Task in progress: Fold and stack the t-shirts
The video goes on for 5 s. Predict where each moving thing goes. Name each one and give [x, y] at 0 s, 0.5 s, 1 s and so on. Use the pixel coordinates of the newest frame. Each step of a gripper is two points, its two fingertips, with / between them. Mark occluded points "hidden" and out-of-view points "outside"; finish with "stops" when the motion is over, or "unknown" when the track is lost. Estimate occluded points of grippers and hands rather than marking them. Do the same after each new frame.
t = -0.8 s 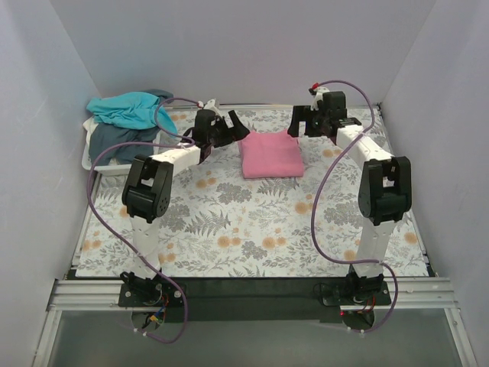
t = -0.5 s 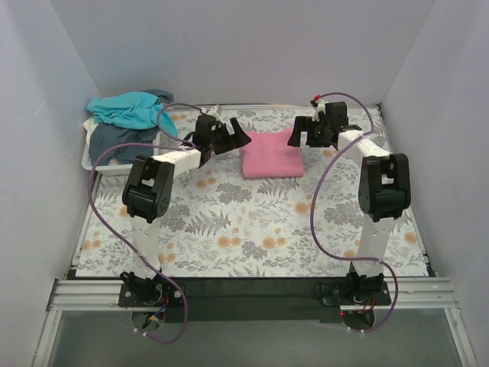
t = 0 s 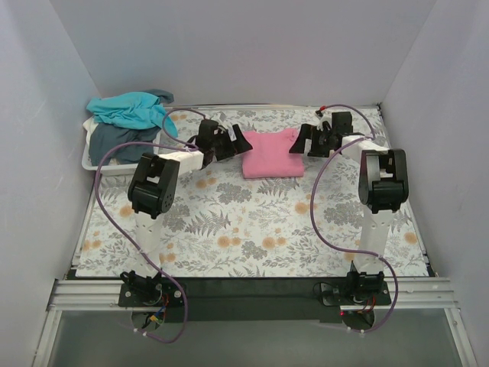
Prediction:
folded pink t-shirt: [271, 154] [271, 154] [270, 154] [269, 154] [273, 154] [277, 155] [302, 153] [339, 150] [353, 149] [359, 147] [363, 144]
robot's left gripper: [235, 154]/[252, 148] [238, 155]/[255, 149] [238, 155]/[256, 149] [239, 155]/[256, 150] [240, 154]/[257, 149] [240, 155]/[257, 150] [233, 164]/[251, 160] [231, 169]/[249, 165] stops
robot's right gripper: [289, 151]/[307, 154] [283, 151]/[298, 154] [276, 152]/[289, 153] [272, 152]/[283, 152] [269, 153]/[276, 153] [273, 155]/[274, 156] [310, 152]/[311, 152] [352, 149]/[355, 149] [367, 149]/[370, 149] [373, 149]/[375, 149] [370, 144]/[386, 145]

